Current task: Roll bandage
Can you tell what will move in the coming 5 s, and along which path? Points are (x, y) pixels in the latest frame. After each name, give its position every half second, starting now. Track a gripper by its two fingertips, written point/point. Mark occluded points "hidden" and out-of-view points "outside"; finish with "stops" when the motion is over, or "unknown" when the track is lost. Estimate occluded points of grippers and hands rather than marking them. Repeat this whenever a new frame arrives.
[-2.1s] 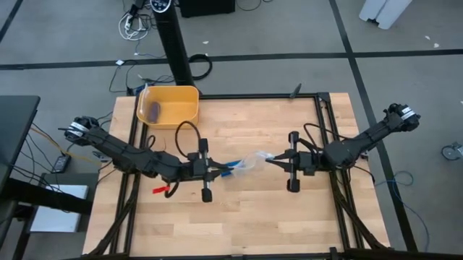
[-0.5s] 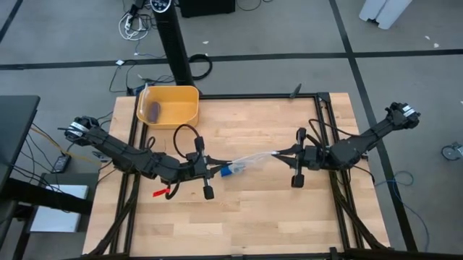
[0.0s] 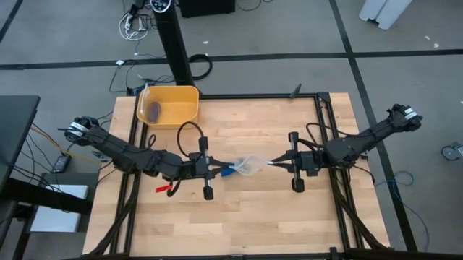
blue bandage roll: (232, 168) (232, 168) (232, 168) (232, 168) (232, 168) (232, 168) (232, 168) (234, 168) (237, 168) (241, 168) (244, 167)
clear zip bag: (250, 165) (248, 161) (243, 157) (247, 150) (252, 155) (240, 150) (229, 144) (223, 142) stops
robot's left gripper: (234, 165)/(234, 165) (245, 164)/(245, 164) (247, 161)/(247, 161) (247, 160)/(247, 160) (241, 153)/(241, 153) (228, 139)/(228, 139) (221, 135)/(221, 135) (221, 138)/(221, 138) stops
robot's right gripper: (268, 163)/(268, 163) (254, 162)/(254, 162) (249, 164)/(249, 164) (249, 162)/(249, 162) (268, 155)/(268, 151) (272, 154)/(273, 146) (255, 181)/(253, 170) (241, 173)/(240, 161) (236, 171)/(235, 159) (237, 167)/(237, 167) (248, 168)/(248, 167)

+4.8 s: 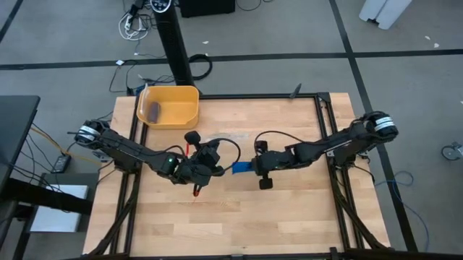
blue bandage roll: (244, 167) (244, 167) (245, 168) (247, 170) (256, 152) (254, 145) (254, 144) (255, 147) (254, 151) (252, 148) (249, 145)
clear zip bag: (223, 142) (223, 142) (224, 142) (225, 144) (228, 148) (231, 149) (233, 147) (235, 145) (235, 144) (234, 142) (232, 141)
robot's left gripper: (220, 140)/(220, 140) (220, 140)/(220, 140) (221, 140)/(221, 140) (222, 143)/(222, 143) (226, 147)/(226, 147) (230, 147)/(230, 147) (230, 143)/(230, 143) (237, 144)/(237, 145) (239, 142)/(239, 142) (242, 149)/(242, 149) (243, 151)/(243, 151)
robot's right gripper: (247, 167)/(247, 166) (248, 172)/(248, 169) (249, 174)/(249, 165) (251, 172)/(251, 170) (261, 155)/(262, 153) (260, 148)/(260, 145) (260, 150)/(261, 147) (260, 147)/(261, 145) (262, 153)/(262, 150) (263, 142)/(263, 140) (256, 146)/(257, 144)

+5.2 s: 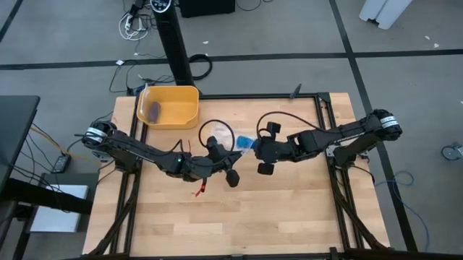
blue bandage roll: (248, 144) (258, 151) (258, 159) (248, 172) (246, 169) (253, 167) (260, 165) (253, 168) (252, 169) (248, 174) (249, 178)
clear zip bag: (231, 140) (252, 150) (258, 159) (250, 170) (248, 168) (253, 165) (258, 162) (252, 165) (251, 166) (248, 171) (249, 174)
robot's left gripper: (244, 153)/(244, 153) (248, 159)/(248, 159) (245, 162)/(245, 162) (234, 166)/(234, 166) (231, 164)/(231, 164) (231, 164)/(231, 164) (238, 164)/(238, 164) (232, 159)/(232, 161) (232, 157)/(234, 165) (250, 162)/(251, 170) (253, 172)/(253, 180)
robot's right gripper: (255, 146)/(255, 144) (256, 157)/(257, 146) (271, 153)/(271, 143) (273, 169)/(271, 159) (268, 172)/(267, 162) (267, 164)/(267, 163) (268, 159)/(268, 159) (268, 161)/(268, 161) (263, 163)/(263, 163) (253, 170)/(253, 170) (253, 173)/(253, 173)

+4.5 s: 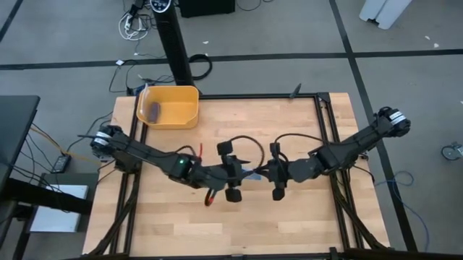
blue bandage roll: (248, 174) (249, 178) (249, 182) (255, 181) (253, 183) (253, 185) (252, 183) (254, 180) stops
clear zip bag: (248, 171) (249, 174) (249, 178) (252, 177) (252, 178) (252, 181) (251, 180) (252, 178) (255, 181) (253, 181) (250, 181)
robot's left gripper: (250, 162)/(251, 170) (253, 172)/(253, 180) (252, 168)/(253, 176) (252, 171)/(252, 171) (251, 170)/(251, 172) (253, 175)/(253, 183) (255, 173)/(255, 179) (252, 174)/(252, 176) (249, 175)/(249, 176) (240, 175)/(240, 176) (229, 177)/(230, 178)

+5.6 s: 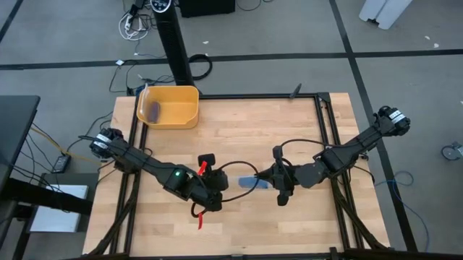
blue bandage roll: (253, 183) (253, 183) (253, 184) (219, 149) (186, 114) (167, 106) (165, 111) stops
clear zip bag: (247, 181) (248, 181) (250, 182) (216, 149) (182, 115) (163, 106) (160, 109) stops
robot's left gripper: (224, 177)/(224, 178) (231, 174)/(232, 183) (238, 171)/(239, 172) (214, 136)/(214, 136) (176, 100)/(176, 100) (158, 95)/(158, 95) (160, 102)/(160, 102) (156, 103)/(156, 103) (154, 101)/(154, 101) (155, 107)/(155, 107) (157, 107)/(158, 107)
robot's right gripper: (256, 176)/(256, 176) (256, 176)/(256, 176) (255, 177)/(255, 177) (255, 161)/(255, 155) (254, 160)/(254, 154) (250, 160)/(249, 156) (245, 153)/(245, 153) (231, 141)/(231, 141) (224, 134)/(224, 134) stops

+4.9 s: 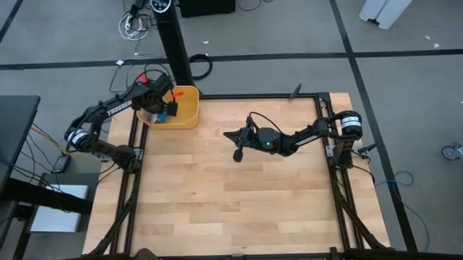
robot's left gripper: (158, 110)/(158, 110) (150, 94)/(154, 96) (172, 103)/(175, 105) (205, 120)/(205, 120) (196, 135)/(196, 136) (184, 139)/(184, 140) (182, 142)/(182, 142) (183, 143)/(183, 143) (178, 140)/(178, 141) (181, 142)/(182, 142) (182, 142)/(182, 142)
robot's right gripper: (224, 134)/(224, 134) (224, 134)/(224, 133) (223, 139)/(223, 139) (228, 144)/(228, 144) (257, 146)/(257, 146) (275, 144)/(275, 144) (284, 143)/(284, 143) (292, 141)/(292, 141) (292, 144)/(292, 144) (291, 146)/(291, 146) (289, 149)/(289, 149)

